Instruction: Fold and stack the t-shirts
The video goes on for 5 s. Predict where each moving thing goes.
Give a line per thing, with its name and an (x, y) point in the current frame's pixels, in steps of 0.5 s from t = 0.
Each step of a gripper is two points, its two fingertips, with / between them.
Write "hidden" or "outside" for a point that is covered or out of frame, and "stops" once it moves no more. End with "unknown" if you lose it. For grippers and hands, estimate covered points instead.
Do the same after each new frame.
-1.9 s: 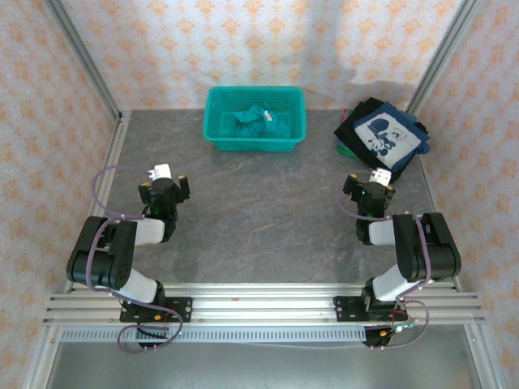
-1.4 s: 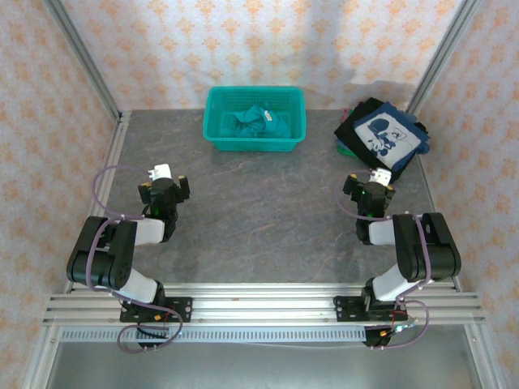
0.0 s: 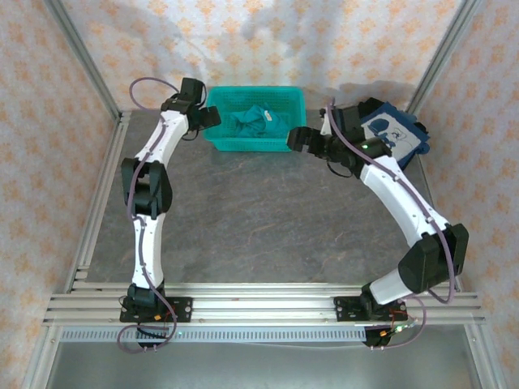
teal plastic basket: (255, 118) (252, 127) (250, 137) (247, 177) (204, 161) (177, 149) (153, 138) (140, 131) stops
teal t-shirt: (257, 123) (255, 132) (251, 143) (257, 182) (246, 135) (254, 148) (266, 175) (273, 192) stops
robot's left gripper: (190, 127)/(213, 120) (201, 134)/(208, 132) (202, 158)/(205, 157) (199, 205)/(202, 204) (178, 202)/(181, 200) (126, 180)/(127, 176) (132, 165)/(133, 162) (141, 157)/(155, 130) (171, 161)/(195, 144) (213, 189)/(233, 181) (225, 183)/(239, 178)
robot's right gripper: (292, 139)/(319, 146) (273, 123)/(299, 130) (257, 128)/(285, 129) (260, 174)/(276, 171) (251, 132)/(252, 132) (298, 38)/(299, 38) (271, 118)/(276, 120) (288, 150)/(315, 152) (294, 209)/(315, 215) (291, 208)/(304, 215) (293, 210)/(304, 216)

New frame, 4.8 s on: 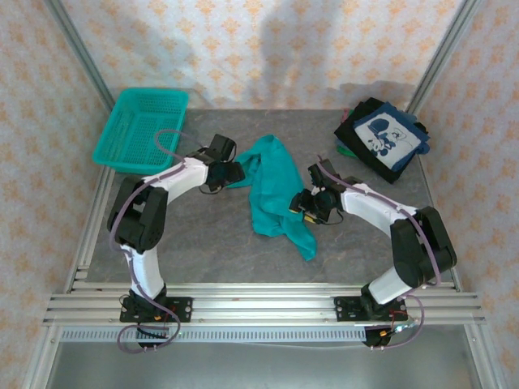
teal t-shirt: (273, 192) (274, 192) (273, 199) (282, 190) (282, 171) (278, 152) (275, 137) (272, 122) (268, 145) (265, 167) (262, 180)
robot's left gripper: (221, 183)/(238, 176) (233, 178)/(233, 178) (216, 172)/(216, 172) (193, 194)/(193, 194) (173, 193)/(173, 193) (183, 171)/(183, 171) (206, 105)/(206, 105) (192, 90)/(193, 90) (191, 134)/(212, 130) (198, 234)/(216, 228) (224, 250)/(234, 247)
robot's right gripper: (293, 210)/(305, 217) (297, 211)/(299, 212) (303, 170)/(303, 170) (316, 123)/(316, 123) (330, 95)/(330, 95) (376, 67)/(376, 67) (362, 21)/(362, 21) (308, 105)/(308, 105) (270, 209)/(277, 222) (309, 179)/(325, 193) (311, 186)/(328, 198)

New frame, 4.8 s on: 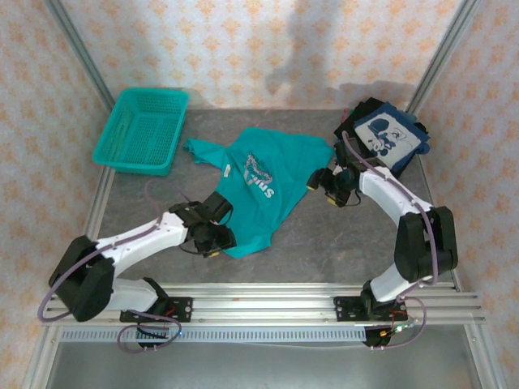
teal t-shirt: (263, 180) (260, 179) (249, 186) (239, 194) (239, 194) (239, 194) (239, 194) (240, 188) (254, 163) (267, 156) (265, 169)
robot's left gripper: (218, 250)/(231, 246) (234, 243)/(234, 243) (188, 249)/(188, 249) (182, 254)/(182, 254) (182, 254)/(182, 254) (182, 254)/(182, 254) (182, 254)/(182, 254) (183, 248)/(183, 248) (172, 186)/(172, 186) (134, 114)/(134, 114) (117, 74)/(117, 74)
robot's right gripper: (311, 187)/(328, 199) (319, 183)/(336, 195) (321, 158)/(335, 169) (293, 163)/(303, 166) (298, 170)/(308, 171) (297, 168)/(305, 169) (300, 169)/(300, 169) (306, 146)/(306, 146) (332, 119)/(332, 119) (398, 86)/(398, 86) (427, 96)/(427, 96)

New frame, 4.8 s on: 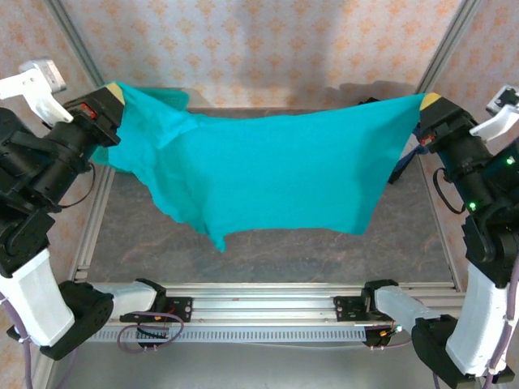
teal t-shirt: (268, 166) (261, 172) (255, 179) (255, 186) (255, 186) (255, 186) (255, 186) (255, 186) (255, 186) (256, 188) (260, 192)
robot's left gripper: (116, 86)/(116, 86) (158, 64)/(158, 64) (192, 100)/(215, 90) (169, 102)/(200, 89) (169, 237)/(194, 224) (173, 262)/(189, 253) (178, 259)/(189, 252) (185, 253)/(185, 253) (185, 251)/(185, 251) (181, 246)/(181, 246) (179, 241)/(179, 241)
robot's right gripper: (427, 95)/(427, 95) (397, 92)/(397, 92) (337, 75)/(354, 85) (343, 134)/(365, 146) (339, 215)/(355, 230) (338, 226)/(354, 241) (339, 224)/(355, 240) (340, 226)/(351, 238) (339, 232)/(346, 239) (348, 233)/(348, 233) (355, 238)/(355, 238)

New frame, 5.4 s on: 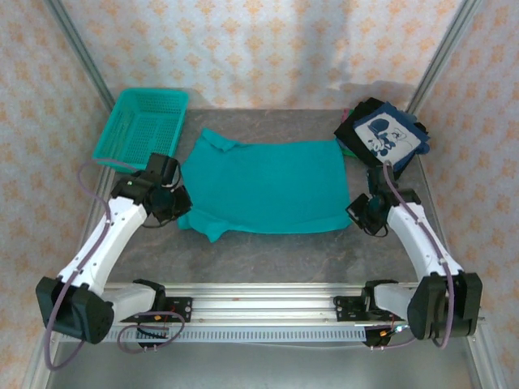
robot's left gripper: (185, 210)/(185, 210) (183, 190)/(183, 190) (185, 183)/(185, 183) (192, 175)/(193, 174) (177, 164)/(196, 153) (176, 219)/(191, 210) (180, 216)/(185, 212) (173, 233)/(182, 228) (194, 217)/(208, 206) (211, 219)/(221, 209) (219, 208)/(228, 198)
robot's right gripper: (354, 220)/(354, 220) (352, 206)/(352, 206) (349, 195)/(349, 195) (342, 184)/(349, 190) (338, 163)/(355, 179) (322, 192)/(338, 205) (325, 192)/(338, 203) (333, 211)/(347, 223) (332, 206)/(351, 223) (327, 202)/(346, 219) (326, 204)/(345, 220)

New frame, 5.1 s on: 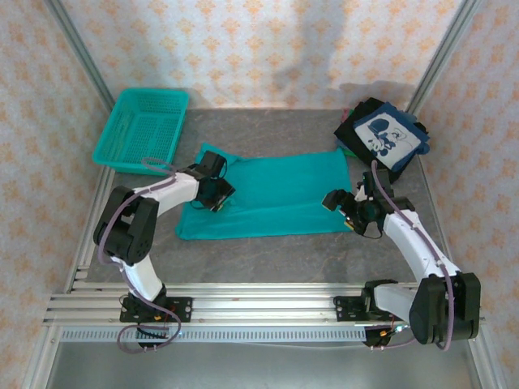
teal t-shirt: (264, 195) (264, 195) (264, 195) (264, 195) (266, 206) (267, 210) stops
robot's left gripper: (221, 203)/(230, 194) (221, 176)/(235, 166) (202, 194)/(210, 188) (201, 218)/(203, 217) (196, 234)/(200, 231) (191, 169)/(204, 158) (199, 164)/(209, 157) (200, 165)/(208, 159) (203, 163)/(206, 161) (203, 155)/(203, 155) (203, 155)/(203, 155)
robot's right gripper: (326, 205)/(345, 221) (326, 205)/(345, 221) (331, 212)/(337, 217) (335, 219)/(338, 221) (340, 236)/(343, 239) (331, 187)/(349, 202) (328, 180)/(348, 195) (329, 179)/(349, 193) (334, 180)/(354, 194) (340, 167)/(355, 176) (341, 165)/(353, 171)

